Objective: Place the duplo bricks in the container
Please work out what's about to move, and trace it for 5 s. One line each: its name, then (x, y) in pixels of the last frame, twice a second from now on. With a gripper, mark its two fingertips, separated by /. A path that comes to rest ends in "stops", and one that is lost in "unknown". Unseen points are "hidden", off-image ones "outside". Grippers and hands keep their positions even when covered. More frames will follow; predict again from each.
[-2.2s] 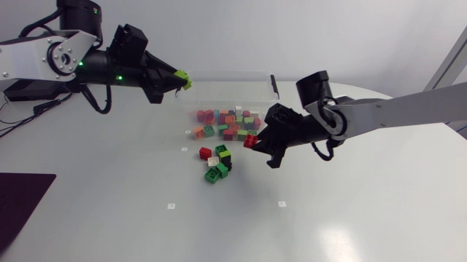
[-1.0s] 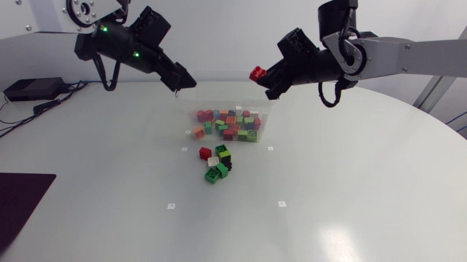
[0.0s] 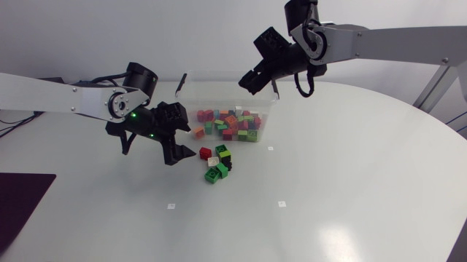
red duplo brick: (205, 154) (205, 154) (205, 154) (204, 156) (202, 160) (186, 155) (168, 139) (165, 107) (173, 87) (183, 72) (199, 88)
green duplo brick: (222, 170) (222, 170) (222, 170) (222, 170) (222, 170) (222, 170) (222, 170) (223, 171) (229, 174) (236, 178) (244, 141)
robot's left gripper: (191, 133)/(196, 159) (204, 135)/(201, 160) (207, 145)/(201, 168) (208, 149)/(203, 170) (206, 159)/(204, 166) (187, 157)/(186, 164) (168, 142)/(169, 149) (164, 105)/(167, 111) (170, 75)/(175, 79) (182, 70)/(186, 74) (193, 72)/(198, 77)
robot's right gripper: (238, 87)/(254, 73) (246, 100)/(263, 82) (252, 140)/(265, 118) (250, 156)/(262, 132) (240, 174)/(249, 147) (233, 185)/(236, 158) (230, 184)/(226, 159) (227, 187)/(219, 164) (225, 187)/(220, 174) (233, 188)/(230, 179) (243, 154)/(242, 144)

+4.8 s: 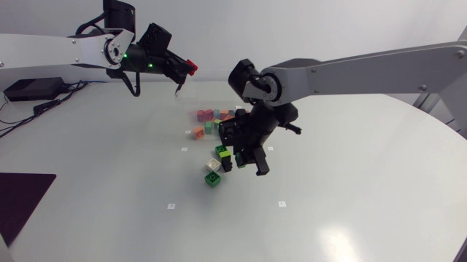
red duplo brick: (190, 68) (211, 118) stops
green duplo brick: (240, 161) (249, 111) (245, 82) (242, 87) (249, 120) (252, 121) (252, 121) (252, 121) (252, 121) hidden hidden
green duplo brick: (212, 179) (212, 179) (212, 179) (212, 179) (212, 179) (212, 179) (208, 180) (204, 180) (184, 146) (177, 130) (174, 127)
robot's left gripper: (190, 67)/(195, 71) (191, 75)/(204, 87) (180, 86)/(194, 106) (190, 138)/(199, 161) (200, 166)/(209, 189) (206, 174)/(217, 195) (212, 180)/(217, 189) (201, 180)/(205, 188) (181, 148)/(186, 155) (175, 132)/(180, 139) (172, 128)/(178, 136)
robot's right gripper: (240, 169)/(237, 159) (244, 118)/(245, 109) (241, 86)/(245, 77) (235, 84)/(242, 74) (235, 82)/(251, 62) (248, 102)/(266, 80) (239, 155)/(248, 128) (235, 178)/(237, 152) (233, 183)/(234, 159) (229, 181)/(228, 159) (229, 185)/(227, 167)

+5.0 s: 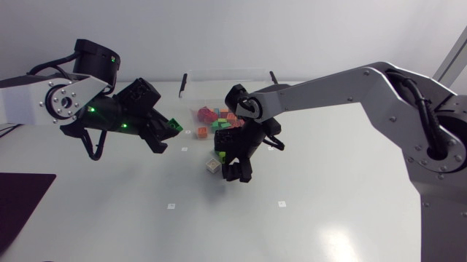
green duplo brick: (174, 127) (178, 112) (190, 86) (201, 77) (206, 103) (204, 123) stops
black duplo brick: (226, 171) (227, 173) (237, 160) (244, 140) (248, 115) (245, 84) (242, 68) (239, 70) (243, 104) (244, 112) (244, 112)
robot's left gripper: (172, 128)/(178, 136) (173, 115)/(179, 123) (189, 87)/(196, 93) (200, 79)/(206, 84) (198, 79)/(213, 89) (185, 67)/(206, 83) (186, 106)/(202, 127) (197, 136)/(208, 160) (199, 158)/(211, 179) (206, 156)/(220, 175) (211, 165)/(218, 173)
robot's right gripper: (229, 185)/(227, 167) (227, 182)/(226, 174) (239, 164)/(238, 154) (245, 147)/(246, 138) (248, 123)/(250, 113) (246, 86)/(250, 78) (241, 75)/(246, 67) (237, 75)/(243, 69) (233, 78)/(249, 61) (244, 89)/(263, 68) (245, 127)/(262, 106)

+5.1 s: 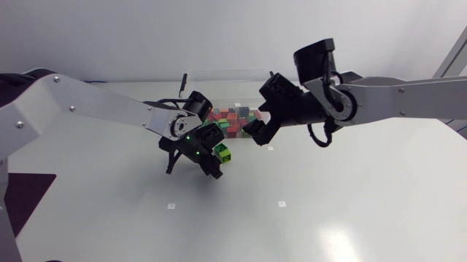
white duplo brick: hidden hidden hidden (167, 113) (169, 94) (172, 75) (192, 75) (202, 111) (206, 122) stops
lime green duplo brick: (225, 156) (225, 156) (225, 156) hidden hidden (225, 159) (238, 133) (257, 99) (257, 77) (250, 75) (243, 97)
robot's left gripper: (212, 166)/(218, 173) (205, 168)/(210, 174) (184, 137)/(190, 144) (162, 116)/(169, 122) (159, 107)/(166, 112) (168, 81)/(175, 86) (190, 77)/(197, 81) (197, 76)/(215, 86) (188, 84)/(205, 100) (195, 117)/(206, 138) (209, 140)/(219, 160)
robot's right gripper: (241, 133)/(259, 113) (228, 151)/(246, 134) (222, 157)/(240, 142) (218, 164)/(235, 150) (221, 162)/(231, 154) (225, 163)/(231, 158) (238, 138)/(245, 133) (258, 107)/(265, 103) (256, 80)/(264, 76) (249, 80)/(256, 76) (241, 83)/(258, 73)

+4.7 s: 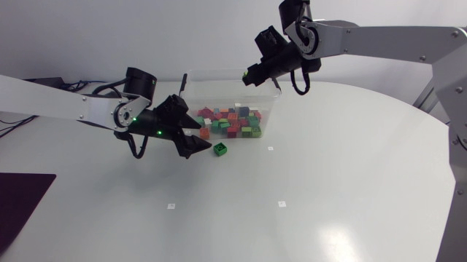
lime green duplo brick: (247, 76) (241, 110) (238, 124) stops
dark green duplo brick: (220, 150) (220, 150) (220, 150) (220, 150) (218, 142) (214, 127) (203, 97) (202, 105) (201, 114) (201, 119) (201, 119)
robot's left gripper: (202, 129)/(212, 150) (211, 145)/(221, 163) (214, 148)/(226, 165) (219, 149)/(228, 162) (221, 151)/(226, 156) (214, 127)/(220, 133) (200, 98)/(209, 104) (199, 74)/(210, 79) (199, 76)/(219, 86) (162, 43)/(192, 56) (89, 37)/(132, 54)
robot's right gripper: (246, 82)/(254, 78) (242, 83)/(263, 72) (267, 85)/(291, 71) (292, 99)/(320, 84) (336, 115)/(374, 101) (346, 130)/(387, 117) (354, 140)/(398, 127) (373, 150)/(424, 142) (373, 154)/(424, 147) (374, 154)/(425, 147) (378, 155)/(429, 150)

